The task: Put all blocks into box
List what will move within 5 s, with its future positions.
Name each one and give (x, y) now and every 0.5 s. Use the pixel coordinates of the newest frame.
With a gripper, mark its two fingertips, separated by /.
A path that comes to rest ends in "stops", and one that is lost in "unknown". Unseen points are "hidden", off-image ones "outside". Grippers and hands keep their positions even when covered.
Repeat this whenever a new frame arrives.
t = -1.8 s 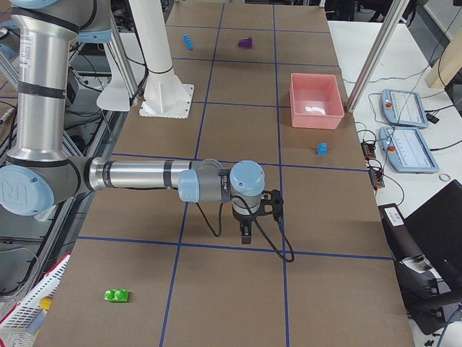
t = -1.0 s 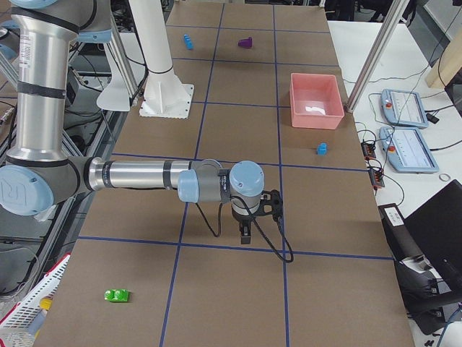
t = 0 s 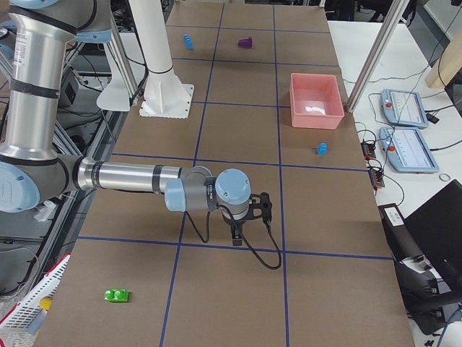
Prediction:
orange block: hidden hidden hidden (234, 196) (237, 190) (240, 184) (255, 164) (282, 132) (308, 99) (313, 96) (311, 100)
robot's left gripper: outside outside outside outside outside (250, 1)/(249, 6) (248, 17)/(247, 22) (248, 28)/(247, 34) (247, 33)/(245, 40) (246, 38)/(244, 45) (247, 43)/(246, 48)
robot's right gripper: (236, 214)/(237, 239) (235, 206)/(237, 230) (238, 191)/(232, 211) (236, 186)/(229, 204) (236, 187)/(229, 204) (234, 187)/(231, 195) (256, 155)/(254, 161) (290, 111)/(288, 116) (310, 90)/(307, 94) (314, 90)/(311, 96) (319, 80)/(312, 92)

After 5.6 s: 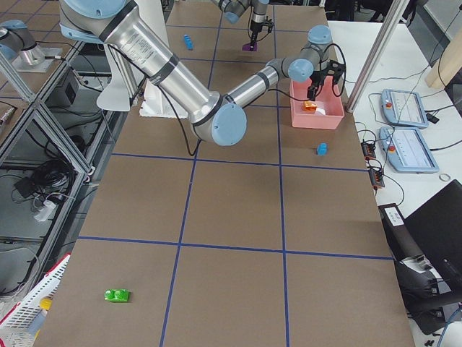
purple block: (250, 47) (268, 57) (287, 67) (306, 77) (302, 84) (298, 91) stops
green block: (116, 296) (116, 296) (116, 296) (116, 296) (116, 296) (116, 296) (120, 293) (126, 290) (135, 286) (203, 252) (263, 217)
robot's left gripper: (252, 49)/(251, 51) (268, 57)/(268, 59) (293, 68)/(295, 70) (308, 77)/(310, 79) (309, 73)/(314, 79) (301, 69)/(307, 75) (298, 67)/(304, 73) (295, 67)/(301, 72) (277, 55)/(280, 61) (255, 39)/(253, 45) (239, 35)/(232, 41)
robot's right gripper: (321, 86)/(313, 101) (304, 131)/(299, 149) (274, 184)/(272, 206) (231, 217)/(228, 240) (187, 239)/(183, 263) (147, 264)/(142, 291) (122, 280)/(116, 308) (112, 292)/(107, 314) (132, 282)/(130, 292) (198, 254)/(196, 264) (265, 205)/(264, 213)

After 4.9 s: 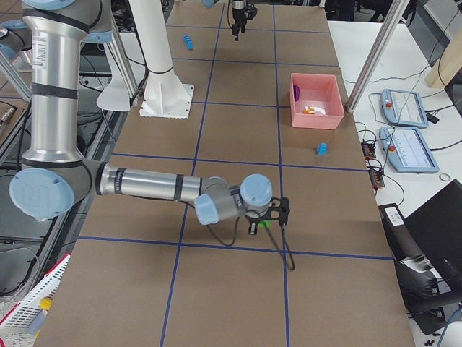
green block: (261, 223) (280, 179) (300, 135) (320, 92) (322, 99) (323, 106) hidden hidden hidden hidden hidden
long blue block: (188, 42) (188, 42) (188, 42) (188, 42) (187, 42) (187, 42) (188, 42) (195, 42) (220, 45) (245, 49) (268, 53)
robot's left gripper: (242, 35)/(235, 42) (222, 35)/(213, 40) (211, 35)/(201, 38) (205, 36)/(194, 38) (198, 40)/(186, 42) (192, 41)/(180, 44) (189, 44)/(184, 45) (195, 43)/(191, 45) (212, 44)/(209, 46) (241, 48)/(237, 50) (279, 57)/(276, 59)
robot's right gripper: (257, 214)/(256, 223) (293, 149)/(292, 156) (307, 101)/(305, 107) (316, 92)/(314, 96) (323, 86)/(318, 98) (335, 100)/(330, 115) (330, 122)/(326, 136) (326, 131)/(322, 145) (320, 144)/(317, 157) (318, 148)/(316, 157) (324, 145)/(324, 145)

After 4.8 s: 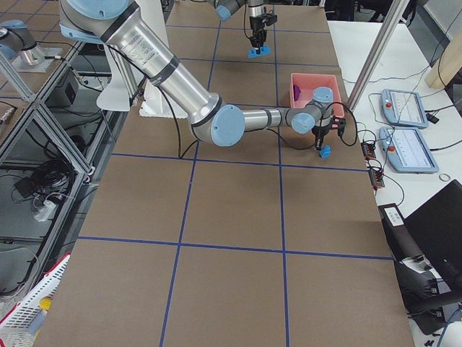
long blue block: (259, 51) (281, 54) (303, 58) (320, 68) (320, 97) hidden (320, 101) stops
small blue block: (325, 152) (325, 152) (326, 151) (326, 151) (326, 152) (332, 145) (340, 114) (329, 106) (308, 109) (298, 111) (298, 111)
robot's left gripper: (261, 53)/(258, 55) (299, 59)/(297, 62) (312, 60)/(311, 63) (325, 62)/(324, 66) (330, 66)/(330, 72) (333, 54)/(331, 62) (313, 40)/(309, 46) (306, 22)/(301, 28) (304, 12)/(300, 17) (295, 3)/(292, 9) outside/(274, 5)
robot's right gripper: (319, 149)/(318, 151) (328, 142)/(328, 142) (329, 143)/(327, 152) (324, 144)/(322, 157) (323, 149)/(322, 157) (327, 146)/(327, 151) (340, 115)/(339, 119) (330, 91)/(329, 96) (324, 85)/(320, 98) (308, 109)/(305, 125) (285, 165)/(284, 186)

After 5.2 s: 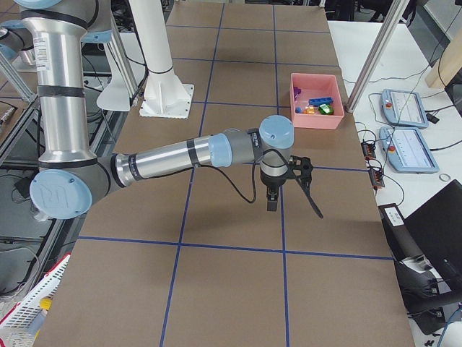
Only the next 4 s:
robot's left gripper: outside/(270, 4) outside/(262, 4) outside/(256, 2) outside/(254, 1) outside/(251, 1) stops
robot's right gripper: (272, 184)/(272, 208) (257, 201)/(257, 226) (255, 203)/(255, 228) (253, 204)/(252, 229) (249, 208)/(247, 233) (249, 210)/(247, 235) stops

